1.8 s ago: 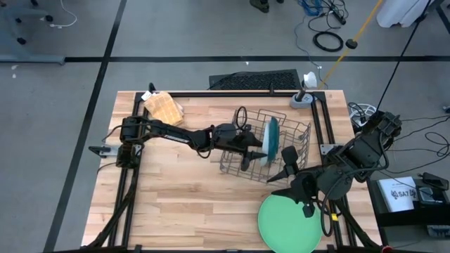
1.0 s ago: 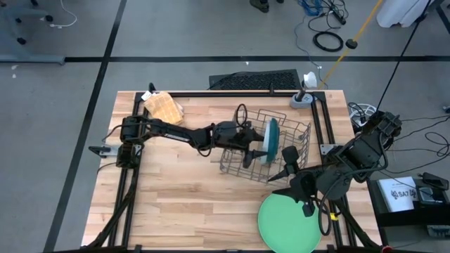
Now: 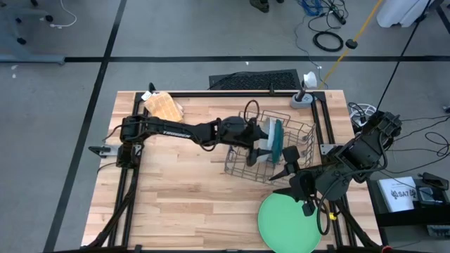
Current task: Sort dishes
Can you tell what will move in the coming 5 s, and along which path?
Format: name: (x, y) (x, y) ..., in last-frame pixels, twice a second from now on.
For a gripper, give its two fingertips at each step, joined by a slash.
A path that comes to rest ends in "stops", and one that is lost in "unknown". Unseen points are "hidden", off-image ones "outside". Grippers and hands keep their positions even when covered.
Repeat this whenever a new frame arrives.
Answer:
light blue plate: (266, 141) (269, 136) (272, 131) (274, 126) (276, 131) (277, 139) (277, 146) (271, 148) (275, 145) (278, 148) (281, 149)
teal plate: (278, 142) (279, 142) (280, 142) (281, 143) (282, 143) (283, 143) (285, 143) (285, 143) (286, 143) (290, 146) (290, 146)
wire dish rack: (271, 148) (271, 149) (272, 149) (272, 149) (274, 149) (276, 149) (278, 148) (278, 148) (278, 148) (283, 152) (284, 152)
robot's left gripper: (272, 138)/(272, 152) (274, 138)/(274, 150) (273, 139)/(273, 140) (275, 144)/(275, 145) (273, 149)/(273, 149) (268, 153)/(268, 154) (272, 157)/(272, 157) (273, 154)/(273, 159) (281, 155)/(282, 161) (286, 160)/(287, 166) (286, 164)/(286, 164)
robot's right gripper: (273, 191)/(270, 181) (273, 191)/(270, 180) (275, 192)/(271, 182) (284, 198)/(280, 188) (298, 203)/(295, 192) stops

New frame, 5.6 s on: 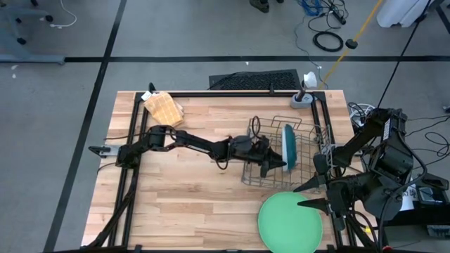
light blue plate: (286, 149) (283, 150) (280, 150) (276, 148) (281, 150) (281, 151) (282, 153) (282, 152) (281, 152) (281, 151) (279, 148)
robot's left gripper: (286, 159)/(286, 164) (284, 157)/(285, 163) (281, 160)/(282, 167) (274, 155)/(275, 165) (279, 155)/(280, 164) (282, 154)/(283, 164) (284, 154)/(285, 164) (284, 153)/(285, 164) (284, 150)/(285, 160) (283, 146)/(285, 153) (284, 143)/(285, 147)
robot's right gripper: (297, 204)/(294, 192) (297, 204)/(294, 193) (297, 204)/(294, 192) (297, 203)/(294, 192) (297, 203)/(294, 192) (294, 191)/(292, 180) (289, 173)/(289, 163) (279, 166)/(279, 157) (276, 165)/(277, 156) stops

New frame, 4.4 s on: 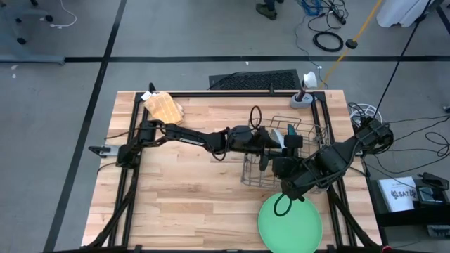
light blue plate: (281, 152) (279, 149) (281, 131) (285, 136) (284, 146) (283, 154) (281, 158) (284, 152) (285, 147) stops
robot's left gripper: (284, 146)/(285, 153) (283, 142)/(285, 148) (285, 147)/(285, 147) (286, 153)/(286, 153) (288, 162)/(288, 162) (286, 167)/(286, 167) (286, 162)/(285, 163) (286, 151)/(286, 154) (285, 151)/(285, 154) stops

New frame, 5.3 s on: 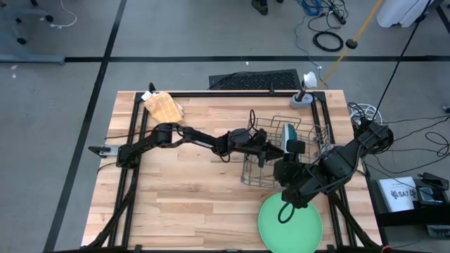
light blue plate: (285, 147) (285, 147) (285, 147) (285, 147) (285, 147) (285, 147) (285, 147) (285, 147) (285, 146) (285, 144) (283, 136)
teal plate: (292, 147) (292, 147) (292, 147) (292, 147) (292, 147) (292, 147) (292, 147) (292, 147) (292, 146) (291, 144) (288, 136)
wire dish rack: (286, 153) (286, 153) (285, 153) (285, 153) (285, 153) (285, 153) (285, 153) (285, 153) (285, 152) (285, 150) (281, 143)
light green plate: (290, 223) (290, 223) (290, 223) (290, 223) (290, 223) (290, 223) (290, 223) (293, 223) (293, 222) (283, 220) (264, 204)
robot's left gripper: (284, 153)/(284, 156) (282, 155)/(282, 156) (272, 147)/(272, 147) (253, 183)/(252, 185) (266, 211)/(260, 219) (263, 225)/(256, 231) (264, 228)/(259, 232) (263, 231)/(262, 232) (262, 230)/(262, 230) (250, 224)/(250, 224) (240, 219)/(240, 219)
robot's right gripper: (275, 172)/(277, 163) (277, 174)/(278, 165) (279, 177)/(280, 168) (283, 169)/(284, 160) stops

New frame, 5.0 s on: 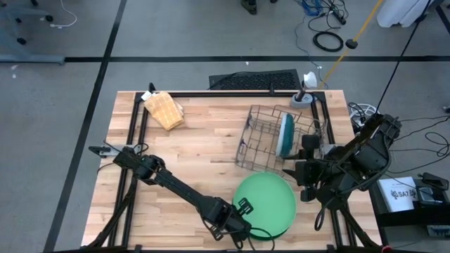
robot's left gripper: (240, 219)/(240, 219) (241, 221)/(241, 221) (246, 215)/(243, 220) (248, 215)/(244, 221) (251, 230)/(247, 236) (249, 231)/(246, 237) (247, 230)/(244, 236) (246, 233)/(245, 235) (246, 235)/(244, 238) stops

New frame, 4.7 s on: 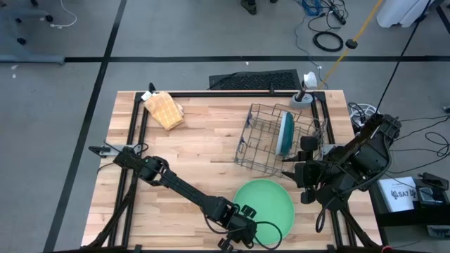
light green plate: (264, 212) (263, 212) (263, 212) (262, 211) (263, 211) (263, 212) (264, 213) (262, 203) (257, 190) (253, 175) (255, 150)
robot's left gripper: (246, 235)/(244, 239) (245, 235)/(242, 240) (244, 237)/(244, 238) (245, 237)/(244, 237) (245, 236)/(245, 236) (246, 236)/(246, 237) (248, 238)/(248, 238) (248, 225)/(248, 225) (241, 219)/(241, 220) (241, 201)/(240, 202) (247, 181)/(247, 181)

